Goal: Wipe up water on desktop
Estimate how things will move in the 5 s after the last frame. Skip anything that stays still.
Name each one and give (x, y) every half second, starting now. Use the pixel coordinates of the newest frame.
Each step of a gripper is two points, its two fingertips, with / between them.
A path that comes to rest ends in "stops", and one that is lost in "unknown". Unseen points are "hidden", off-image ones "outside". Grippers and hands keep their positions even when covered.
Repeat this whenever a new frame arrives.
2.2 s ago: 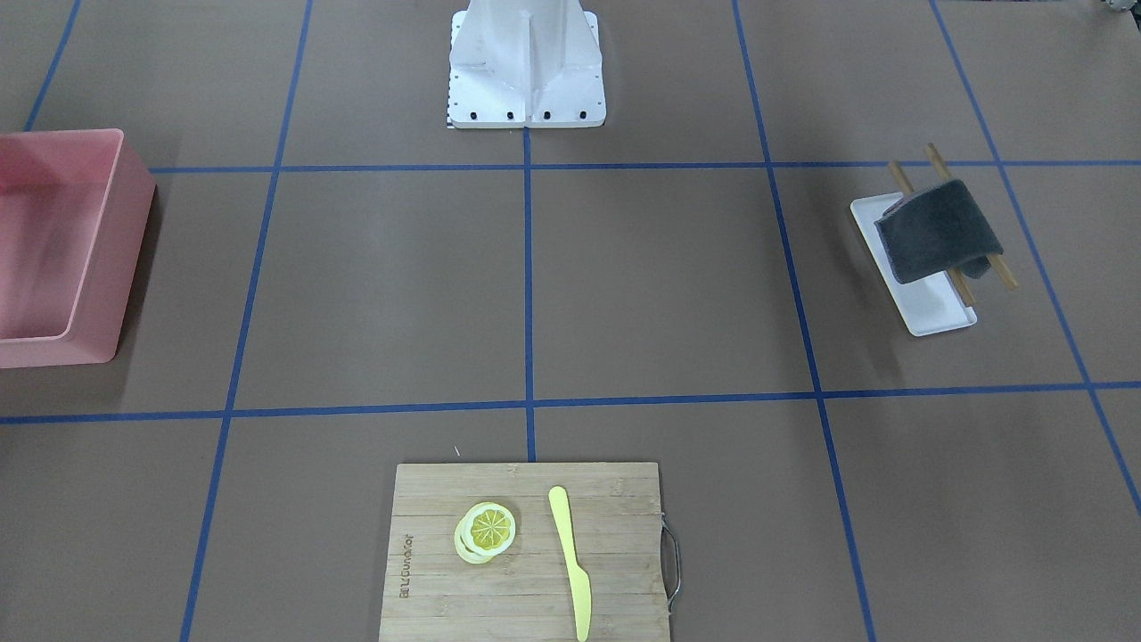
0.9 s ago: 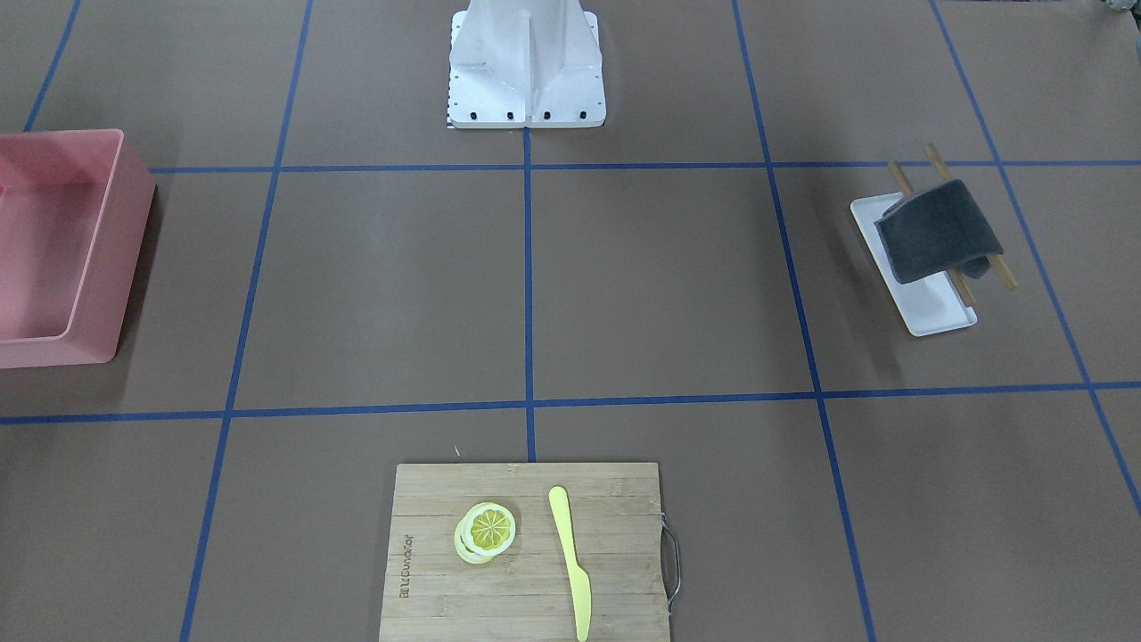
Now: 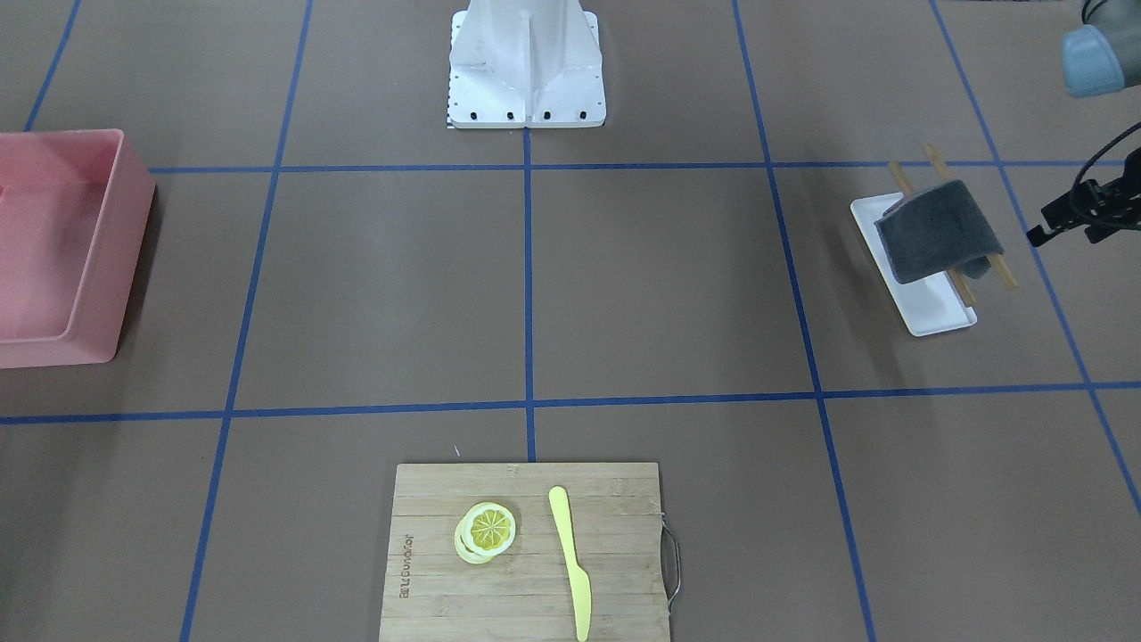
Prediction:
dark grey cloth: (938, 232) (938, 232) (937, 232) (935, 232) (933, 232) (916, 234) (871, 243) (756, 269) (641, 294) (585, 291) (561, 273)
robot's left gripper: (1091, 239)/(1036, 241) (1021, 236)/(972, 241) (1000, 238)/(970, 242) (993, 237)/(975, 240) (984, 237)/(983, 237) (969, 219)/(967, 219) (922, 239)/(920, 239) (781, 275)/(779, 275) (654, 293)/(652, 294) (596, 276)/(594, 277) (575, 265)/(573, 266)
robot's right gripper: outside outside outside outside outside (6, 277)/outside (111, 297)/(27, 316) (253, 266)/(168, 301) (397, 221)/(320, 267) (506, 191)/(441, 239) (550, 177)/(486, 220)

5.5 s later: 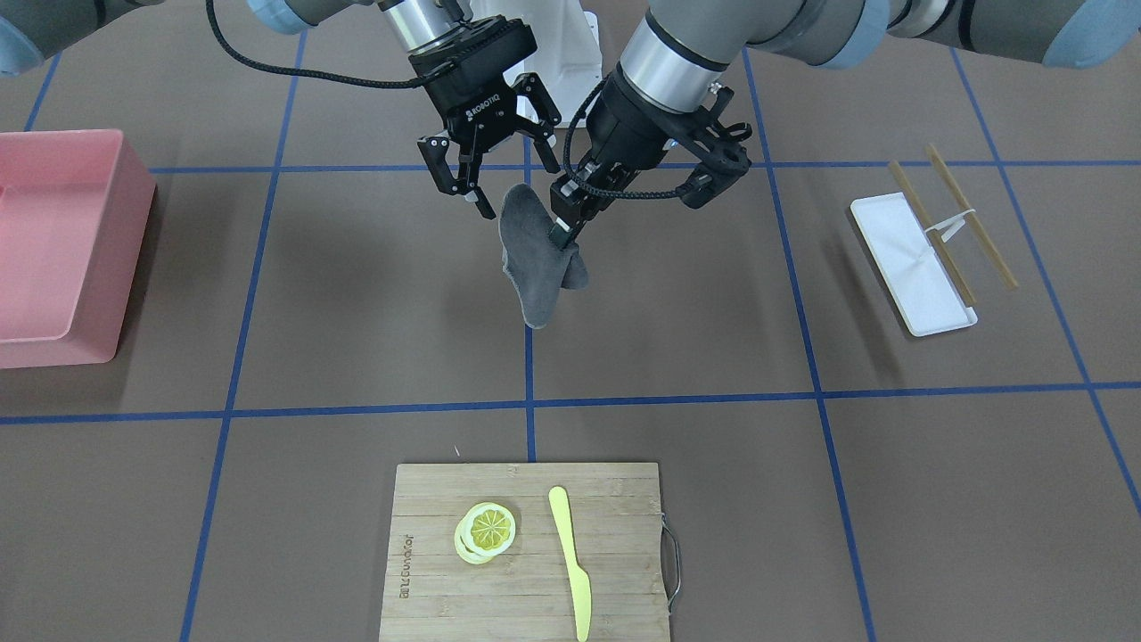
dark grey cloth: (538, 255) (543, 242) (548, 229) (545, 218) (480, 218) (415, 219) (420, 224) (442, 229) (445, 234) (387, 238) (328, 241)
robot's left gripper: (561, 238)/(560, 239) (555, 207)/(554, 208) (563, 206)/(562, 206) (588, 208)/(579, 214) (734, 246)/(694, 271) (848, 287)/(800, 310) (914, 306)/(856, 325) (1011, 316)/(944, 328) (1104, 319)/(1029, 327) outside/(1093, 324) outside/(1112, 324)
robot's right gripper: (556, 179)/(493, 220) (571, 186)/(513, 228) (560, 196)/(536, 213) (543, 201)/(540, 204) (505, 205)/(502, 206) (412, 214)/(409, 214) (258, 221)/(255, 221) (332, 232)/(329, 232) (501, 230)/(498, 229) (449, 240)/(446, 240) (304, 231)/(301, 231)

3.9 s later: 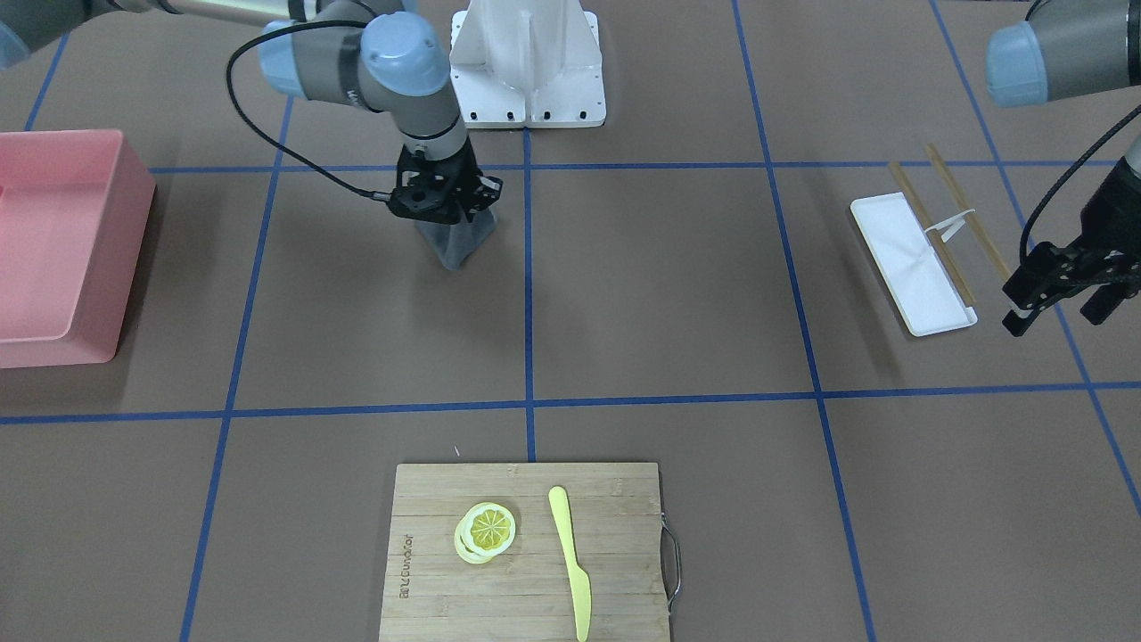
dark grey cloth: (458, 234) (400, 237) (341, 241) (321, 244) (357, 246) (393, 249) (333, 239) (187, 219) (64, 202) (25, 196) (12, 202)
robot's left gripper: (1086, 321)/(1012, 330) outside/(1084, 324) outside/(1109, 323) outside/(1111, 322) outside/(1110, 320) outside/(1111, 321) outside/(1113, 321) stops
robot's right gripper: (469, 231)/(466, 230) (486, 240)/(483, 239) (328, 232)/(325, 232) (328, 234)/(325, 234) (469, 236)/(466, 235) (486, 243)/(484, 242) (318, 234)/(315, 233) (206, 205)/(202, 205) (23, 175)/(19, 175) outside outside

